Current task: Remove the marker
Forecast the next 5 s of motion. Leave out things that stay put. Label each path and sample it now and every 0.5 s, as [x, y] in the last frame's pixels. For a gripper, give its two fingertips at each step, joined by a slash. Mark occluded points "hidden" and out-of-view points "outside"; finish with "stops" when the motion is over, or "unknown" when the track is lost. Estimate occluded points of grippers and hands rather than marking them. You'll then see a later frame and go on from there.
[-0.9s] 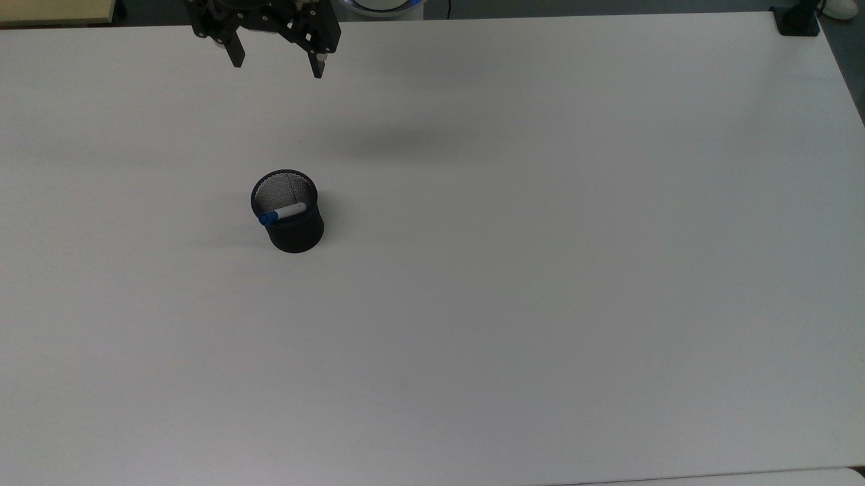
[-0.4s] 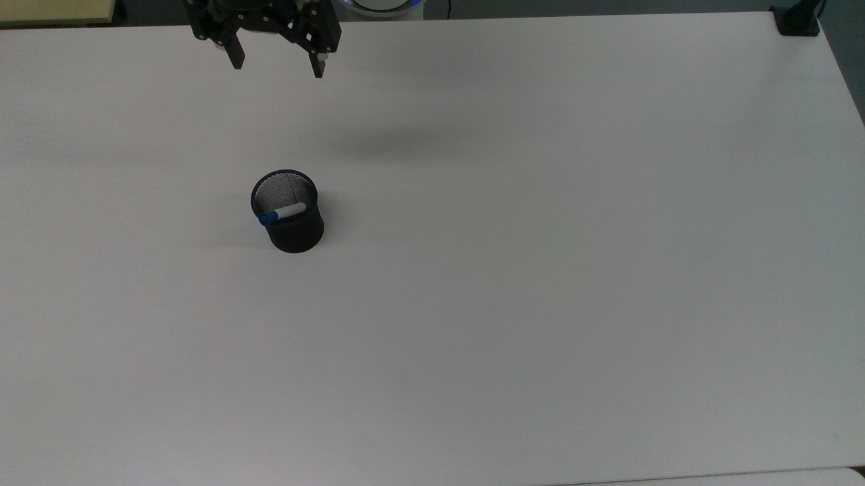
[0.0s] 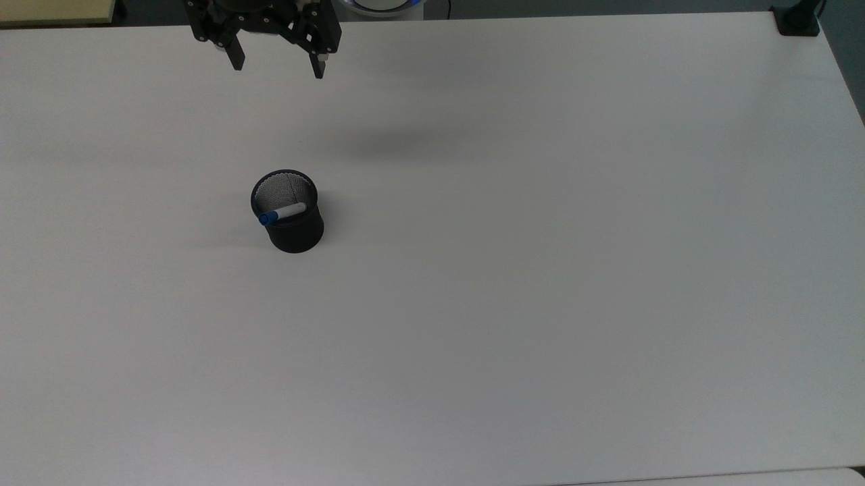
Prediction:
white marker with blue cap: [284, 212] [284, 212] [284, 212] [284, 212] [284, 212] [284, 212] [286, 211] [274, 180] [319, 134] hidden hidden
gripper: [244, 68]/[317, 74] [235, 103]/[306, 109] [222, 159]/[279, 165] [229, 202]/[271, 207] [241, 225]/[275, 230] [252, 228]/[281, 231] [268, 232]/[279, 233] [253, 200]/[265, 201] [293, 137]/[307, 137] [392, 162]/[403, 161] [410, 186]/[421, 184]

